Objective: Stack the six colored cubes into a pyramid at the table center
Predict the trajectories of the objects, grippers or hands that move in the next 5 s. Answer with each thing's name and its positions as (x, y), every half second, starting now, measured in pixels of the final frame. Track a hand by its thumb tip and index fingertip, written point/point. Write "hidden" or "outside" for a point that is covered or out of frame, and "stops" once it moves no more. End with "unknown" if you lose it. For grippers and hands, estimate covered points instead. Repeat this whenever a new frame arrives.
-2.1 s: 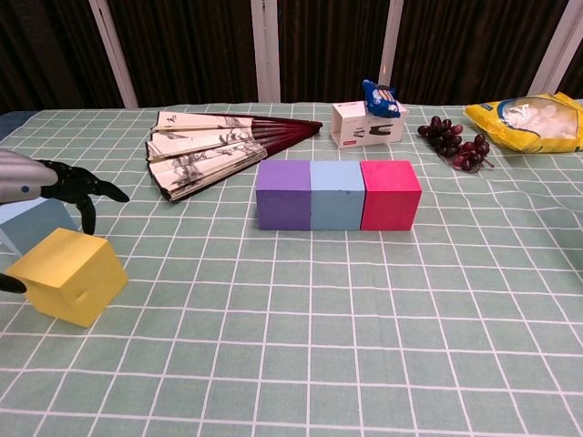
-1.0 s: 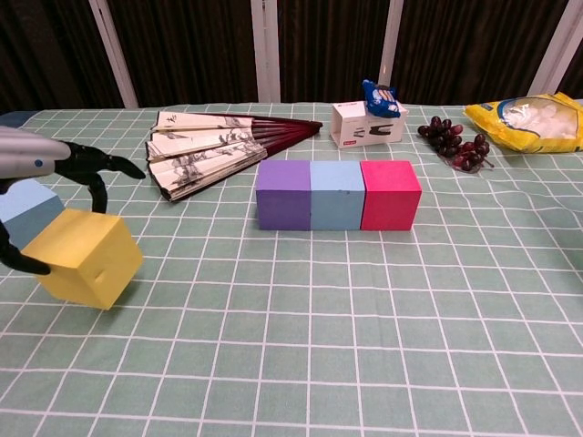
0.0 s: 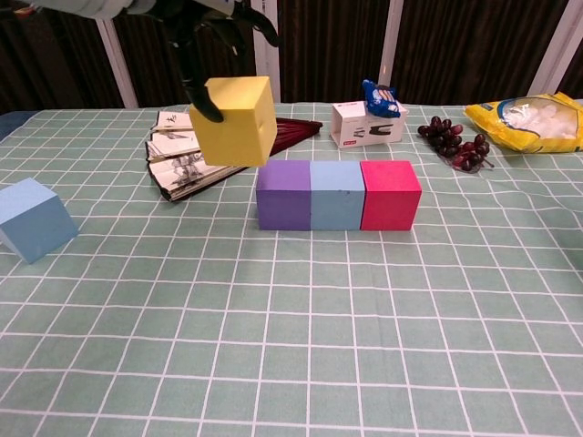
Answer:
yellow cube: (234, 121) (301, 122) (337, 129) (353, 139) (365, 148) (370, 149) stops
left robot hand: (220, 118)/(242, 86) (297, 116)/(297, 87) (336, 123)/(329, 94) (355, 134)/(348, 104) (367, 144)/(359, 113) (373, 146)/(364, 115) stops

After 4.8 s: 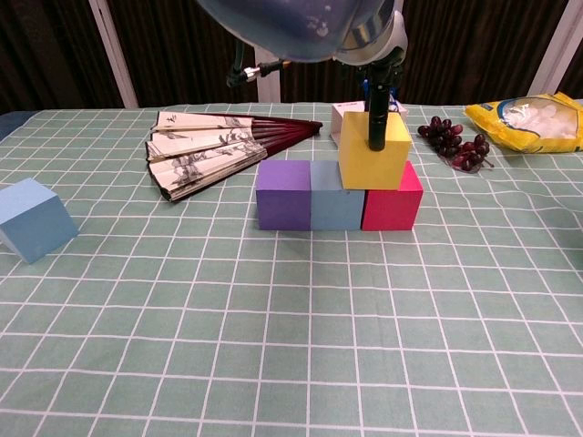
left robot hand: (376, 147)/(368, 116) (375, 149)/(368, 117) (374, 147)/(367, 109) (364, 135)/(356, 92) (295, 123)/(294, 67) (152, 124)/(171, 51) (75, 155)/(125, 72) (0, 209)/(49, 139) (0, 218)/(31, 149) (0, 228)/(34, 159) (5, 235)/(41, 189)

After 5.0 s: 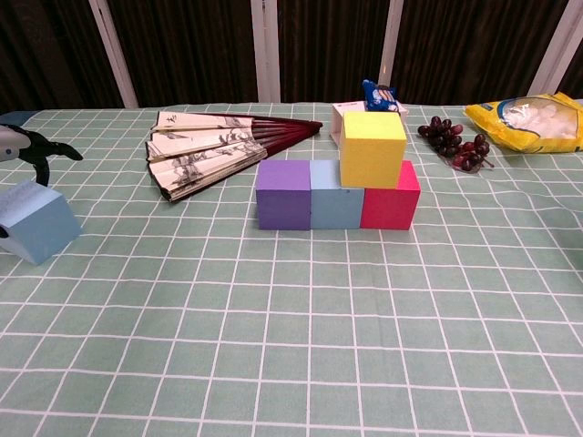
light blue cube: (33, 222) (60, 205) (119, 155) (206, 115) (283, 128) (294, 136) (309, 139) (310, 140) (305, 144) (309, 148) (314, 147)
left robot hand: (5, 235)/(41, 189) (35, 217)/(61, 172) (102, 165)/(115, 122) (200, 120)/(199, 80) (284, 130)/(278, 92) (300, 138)/(291, 100) (317, 142)/(304, 104) (318, 143)/(304, 106) (315, 148)/(295, 109) (318, 151)/(298, 113) (322, 150)/(303, 112)

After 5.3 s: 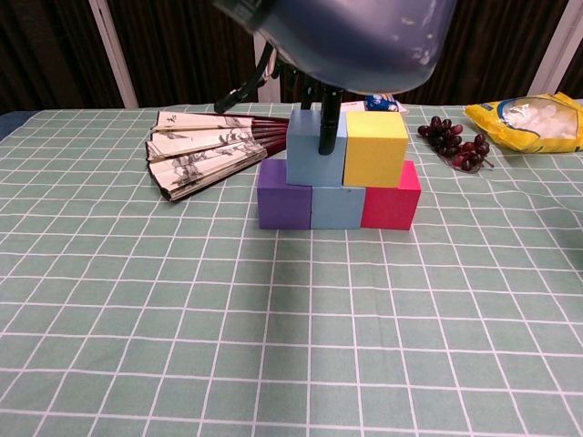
left robot hand: (325, 151)/(305, 113) (331, 151)/(311, 114) (334, 153)/(313, 115) (334, 155)/(315, 116) (336, 158)/(316, 115) (339, 158)/(320, 112) (348, 156)/(332, 111) (357, 160)/(344, 111) (361, 160)/(349, 109) (367, 155)/(355, 108) (373, 157)/(361, 113)

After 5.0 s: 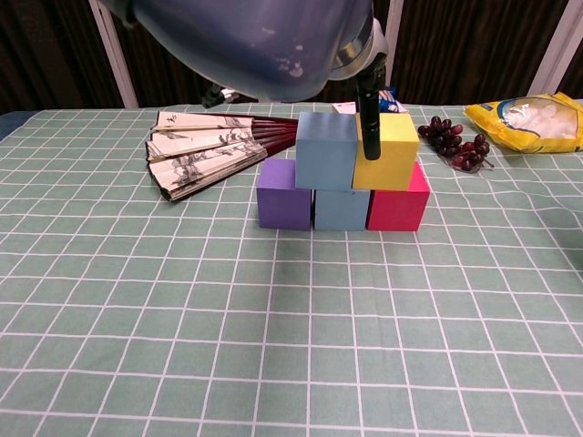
left robot hand: (373, 157)/(361, 113) (371, 158)/(360, 113) (365, 157)/(355, 107) (385, 136)/(366, 86) (257, 66)/(258, 14) (82, 87)/(114, 0) outside outside outside outside outside

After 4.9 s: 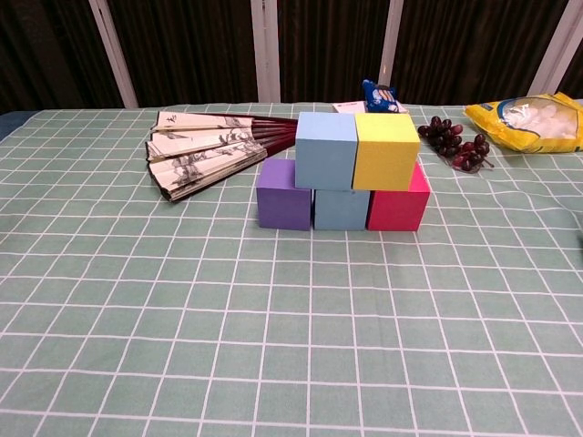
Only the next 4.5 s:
green cube: hidden (568, 149) (489, 43) (380, 40) (378, 62) (378, 84) (374, 91) (366, 96) stops
right robot hand: outside outside (481, 46)/(480, 12) (365, 40)/(374, 9) (359, 64)/(371, 31) (359, 86)/(369, 53) (355, 91)/(365, 60) (348, 96)/(358, 65) stops

